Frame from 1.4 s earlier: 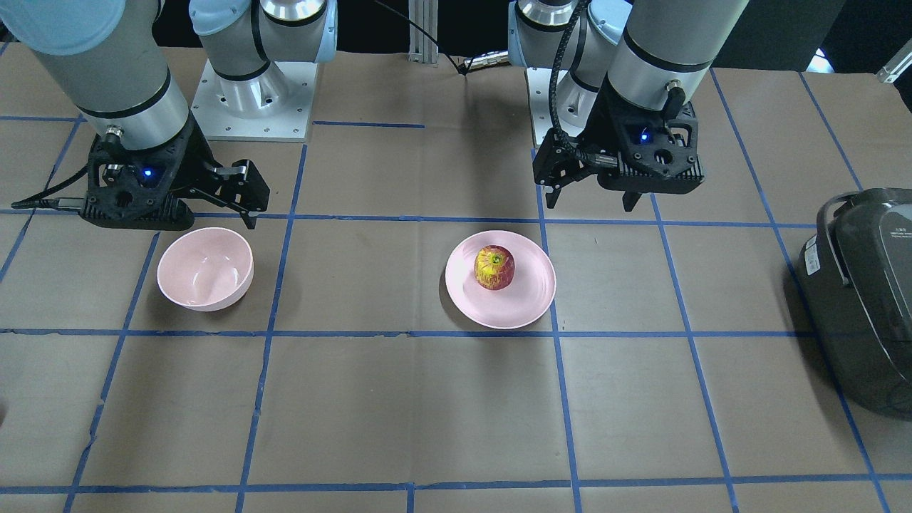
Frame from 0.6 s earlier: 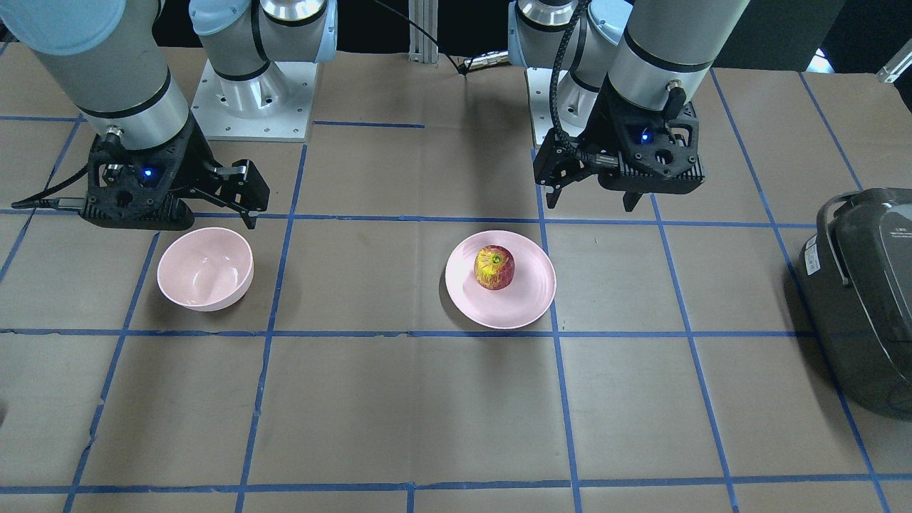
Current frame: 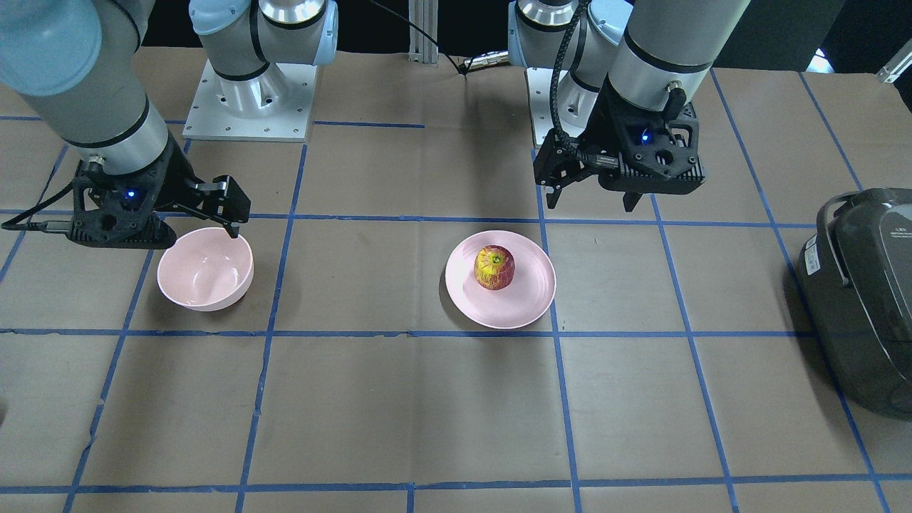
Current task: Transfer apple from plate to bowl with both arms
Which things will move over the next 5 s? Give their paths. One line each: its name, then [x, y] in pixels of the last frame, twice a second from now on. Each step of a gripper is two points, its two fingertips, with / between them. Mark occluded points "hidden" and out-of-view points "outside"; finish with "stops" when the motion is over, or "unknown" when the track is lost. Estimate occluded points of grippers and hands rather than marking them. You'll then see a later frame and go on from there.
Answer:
pink bowl: [205, 269] [205, 269] [205, 269] [205, 269] [206, 274] [219, 271] [290, 263] [320, 267] [339, 272] stops
robot's left gripper: [623, 206]/[554, 203] [623, 207]/[554, 204] [622, 207]/[553, 204] [622, 207]/[553, 204] [622, 207]/[553, 204] [622, 207]/[553, 205] [622, 208]/[553, 205] [621, 209]/[553, 206] [591, 230]/[527, 225] [555, 255]/[504, 256] [522, 251]/[474, 253]
robot's right gripper: [233, 232]/[162, 230] [185, 260]/[121, 260] [189, 283]/[130, 284] [195, 281]/[146, 281] [176, 278]/[164, 279] [181, 272]/[178, 272] [253, 269]/[250, 269] [295, 271]/[292, 271] [304, 278]/[302, 278] [294, 285]/[262, 287] [223, 246]/[155, 246]

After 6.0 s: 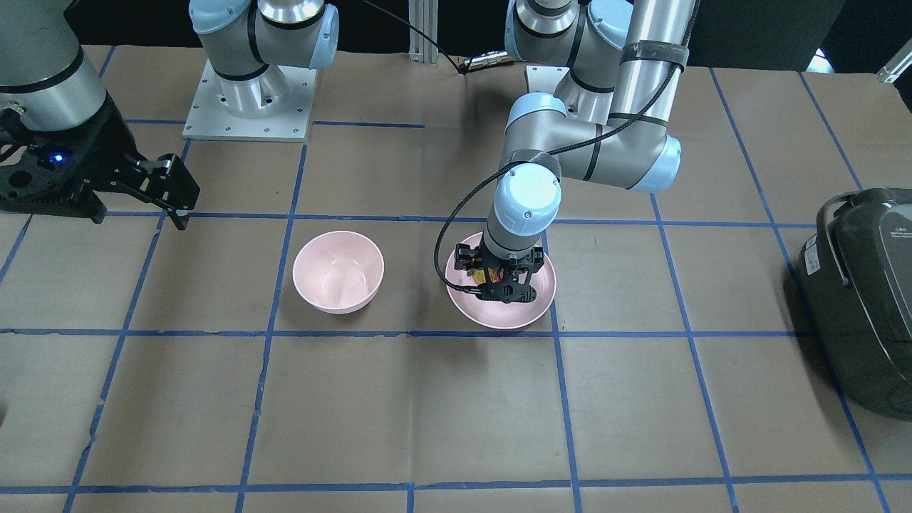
red-yellow apple: [493, 268] [488, 266] [454, 265] [408, 268] [362, 271] [340, 273] stops
robot's left gripper: [513, 271]/[470, 269] [511, 273]/[473, 271] [469, 266]/[429, 269] [402, 266]/[361, 273] [367, 267]/[328, 275] [367, 266]/[315, 273] [411, 254]/[353, 251] [504, 239]/[443, 224] [593, 221]/[527, 203] [613, 198]/[545, 187] [614, 194]/[546, 187]
robot's right gripper: [184, 224]/[108, 218] [178, 224]/[102, 217] [178, 224]/[102, 217] [169, 224]/[92, 215] [165, 224]/[88, 215] [165, 225]/[87, 215] [170, 223]/[92, 214] [219, 219]/[145, 218] [243, 214]/[170, 214] [249, 214]/[178, 212] [250, 213]/[179, 208]

